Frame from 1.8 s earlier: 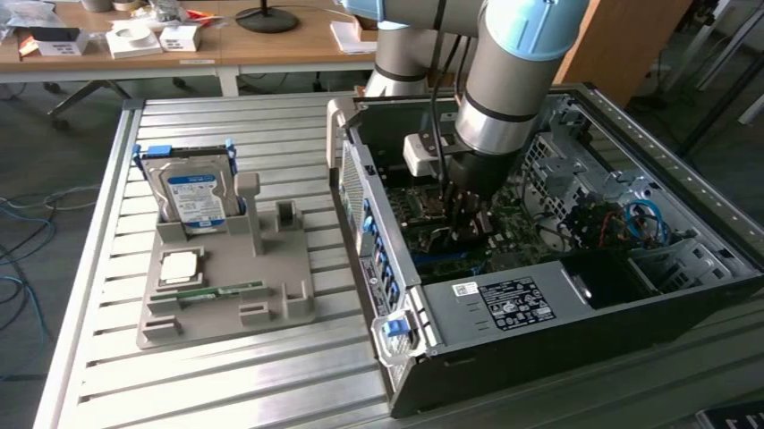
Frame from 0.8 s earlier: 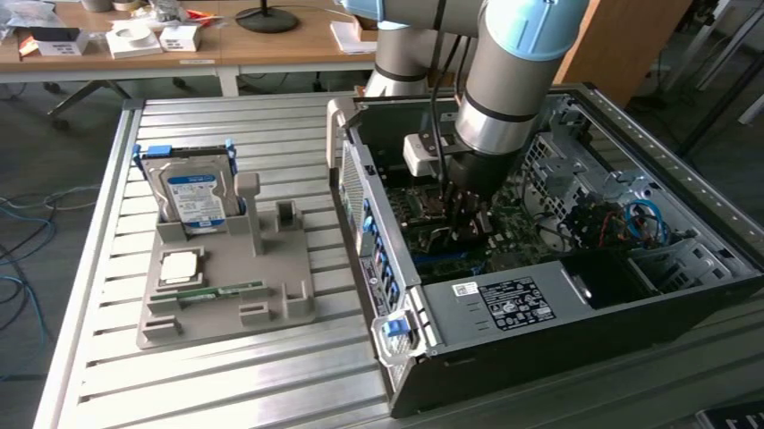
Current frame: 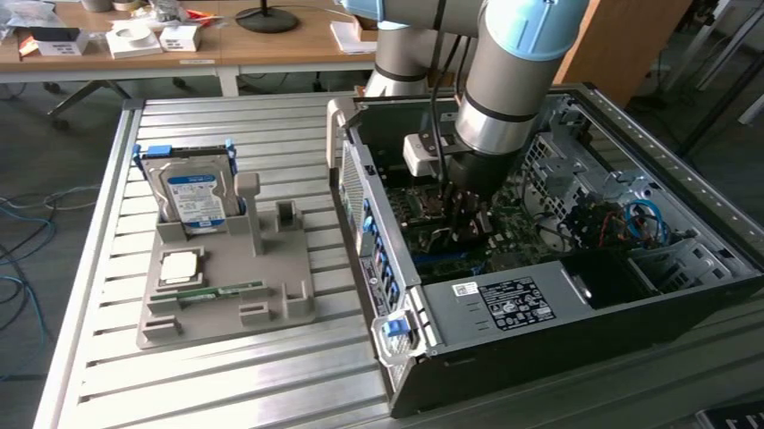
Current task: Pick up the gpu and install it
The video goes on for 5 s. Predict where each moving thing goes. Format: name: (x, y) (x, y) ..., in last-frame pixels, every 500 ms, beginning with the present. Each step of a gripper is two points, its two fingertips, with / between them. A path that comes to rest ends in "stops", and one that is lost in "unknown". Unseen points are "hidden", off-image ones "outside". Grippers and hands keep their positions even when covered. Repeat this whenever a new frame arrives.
gripper: (448, 234)/(453, 243) (448, 232)/(454, 245) (449, 228)/(455, 241) (451, 223)/(457, 236) (453, 216)/(459, 230) (455, 209)/(462, 223) (458, 202)/(464, 215) (460, 195)/(467, 209) (462, 189)/(469, 202) stops

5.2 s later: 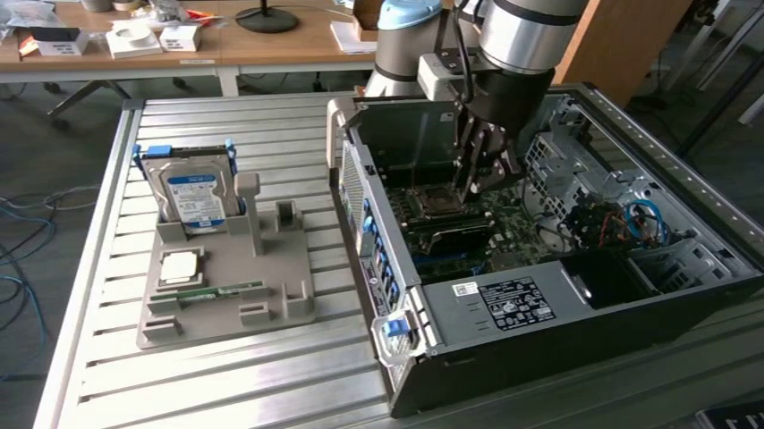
gripper: (463, 186)/(470, 200) (463, 187)/(470, 200) (466, 192)/(467, 194) (466, 193)/(466, 193) (466, 193)/(466, 193) (466, 193)/(466, 193) (465, 193)/(466, 194) (464, 198)/(464, 199) (462, 203)/(462, 203) (460, 208)/(460, 208) (459, 213)/(459, 213)

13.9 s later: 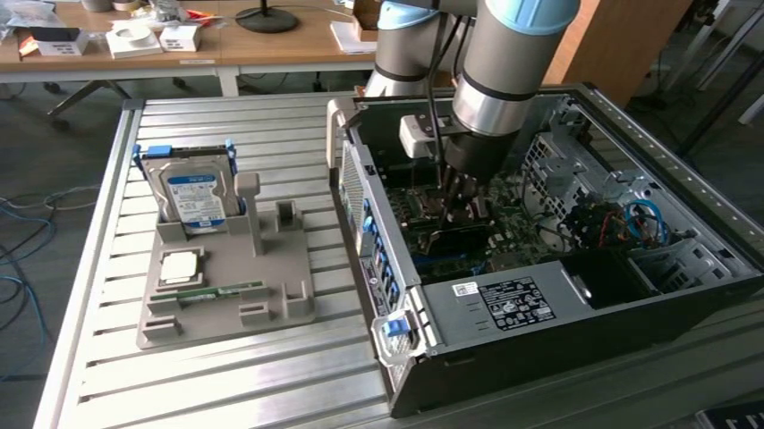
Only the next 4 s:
gripper: (448, 225)/(448, 225) (447, 225)/(447, 226) (446, 227)/(446, 227) (445, 228)/(445, 228) (445, 228)/(445, 228) (445, 227)/(445, 227) (449, 214)/(449, 214) (456, 195)/(456, 195) (457, 190)/(457, 191)

